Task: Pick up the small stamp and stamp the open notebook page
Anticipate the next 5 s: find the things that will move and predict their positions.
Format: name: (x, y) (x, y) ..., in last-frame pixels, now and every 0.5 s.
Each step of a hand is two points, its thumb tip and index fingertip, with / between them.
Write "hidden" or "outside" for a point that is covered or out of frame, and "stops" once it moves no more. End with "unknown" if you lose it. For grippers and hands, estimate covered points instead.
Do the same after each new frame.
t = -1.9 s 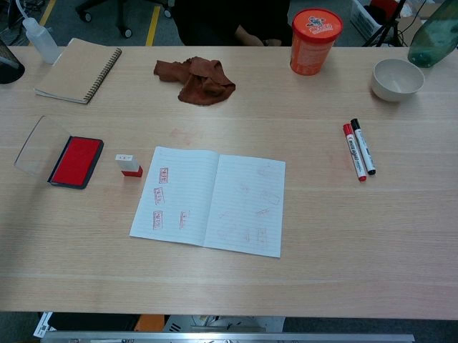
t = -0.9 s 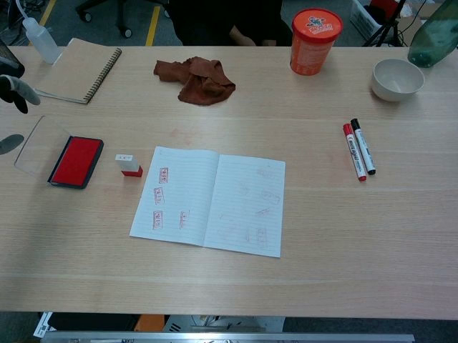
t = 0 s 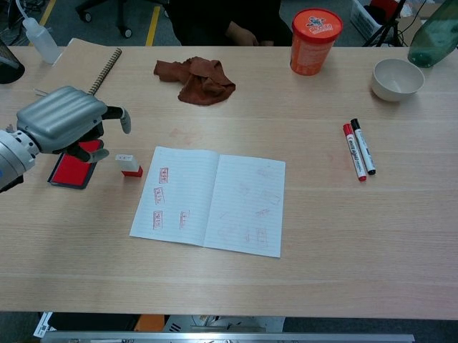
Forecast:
five-fingered robot hand: (107, 152)/(127, 132) (110, 159)/(127, 142) (112, 166)/(127, 149) (116, 171)/(130, 153) (121, 171)/(132, 156) (123, 170)/(133, 157) (125, 173)/(135, 161) (124, 172)/(135, 161) (125, 170)/(134, 162) stops

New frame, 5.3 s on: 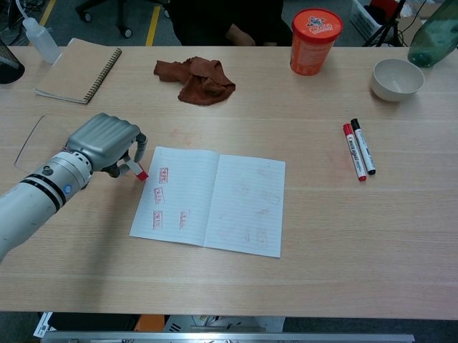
small white and red stamp: (135, 168) (164, 175) (180, 185) (181, 190) (184, 194) (186, 195) (188, 194) (188, 194) (164, 170) (135, 167) (123, 170)
five-fingered robot hand: (129, 166)/(137, 161) (157, 172)/(165, 167) (173, 182)/(182, 179) (175, 187)/(182, 184) (178, 192)/(186, 188) (181, 192)/(189, 189) (183, 192)/(191, 189) (183, 192)/(192, 189) (156, 168)/(165, 164) (127, 165)/(136, 161) (117, 168)/(125, 164)

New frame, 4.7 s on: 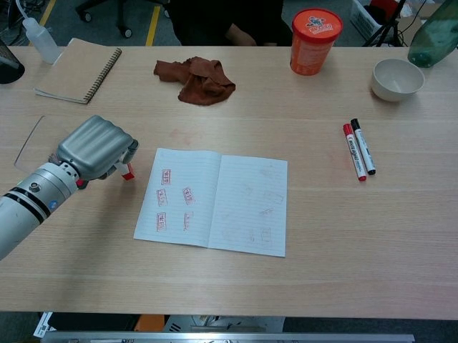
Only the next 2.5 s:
five-fingered robot hand: (116, 166)/(125, 162) (117, 169)/(126, 164) (116, 169)/(129, 160) (94, 159)/(115, 137) (46, 139)/(64, 101) outside

